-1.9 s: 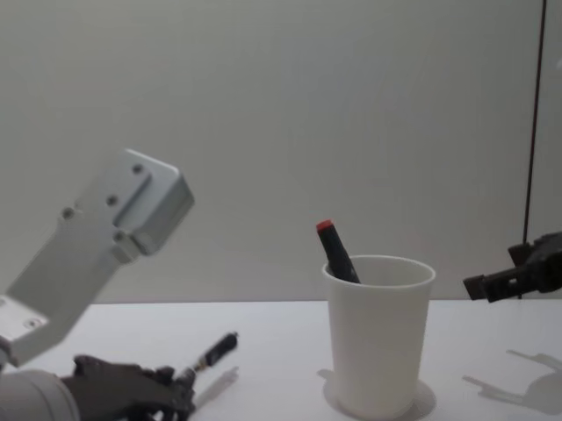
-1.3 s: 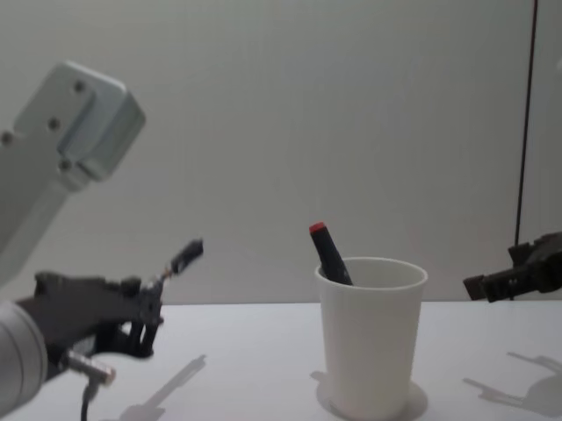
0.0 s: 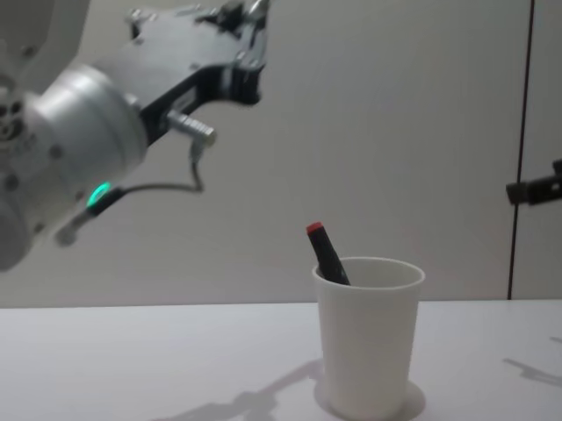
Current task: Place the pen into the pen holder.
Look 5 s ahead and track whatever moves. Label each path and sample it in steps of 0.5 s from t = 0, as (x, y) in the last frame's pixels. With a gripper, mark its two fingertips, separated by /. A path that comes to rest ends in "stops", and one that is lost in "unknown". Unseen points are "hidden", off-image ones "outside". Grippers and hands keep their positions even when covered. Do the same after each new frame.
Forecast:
right gripper: (512, 194)/(557, 168) (507, 131)/(549, 120) (491, 78)/(529, 77) (470, 43)/(509, 47) (432, 7)/(465, 10) outside outside outside outside outside outside

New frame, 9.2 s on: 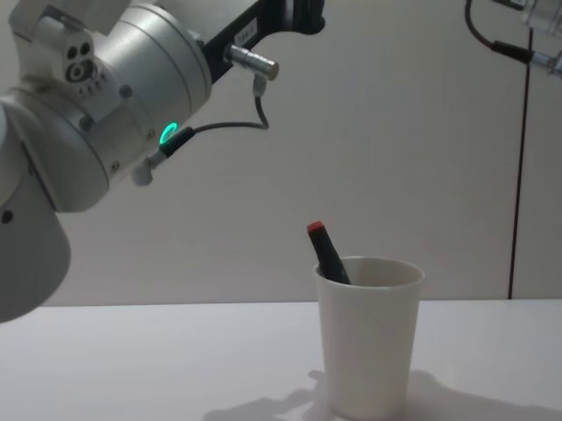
black ballpoint pen: hidden hidden hidden hidden hidden hidden (383, 134) (376, 155) (371, 182) (366, 229) (366, 303)
right gripper: outside outside outside outside outside outside (373, 108)/(379, 113) (365, 132)/(371, 135) (359, 161)/(366, 163) (349, 185)/(359, 187) (336, 200)/(353, 203)

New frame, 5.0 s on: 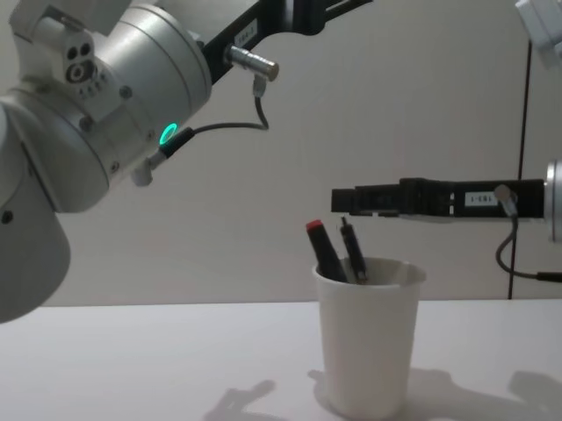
left gripper: outside outside outside outside outside (234, 45)/(328, 73) (220, 97)/(309, 124) (197, 184)/(279, 210) stops
right gripper: (336, 200)/(353, 203) (329, 199)/(361, 205) (352, 174)/(392, 182) (395, 134)/(439, 142) (451, 125)/(503, 131) (470, 135)/(528, 137) (468, 164)/(531, 160) (467, 198)/(537, 189) (479, 223)/(556, 210) (482, 230)/(560, 218) (484, 232)/(560, 222)

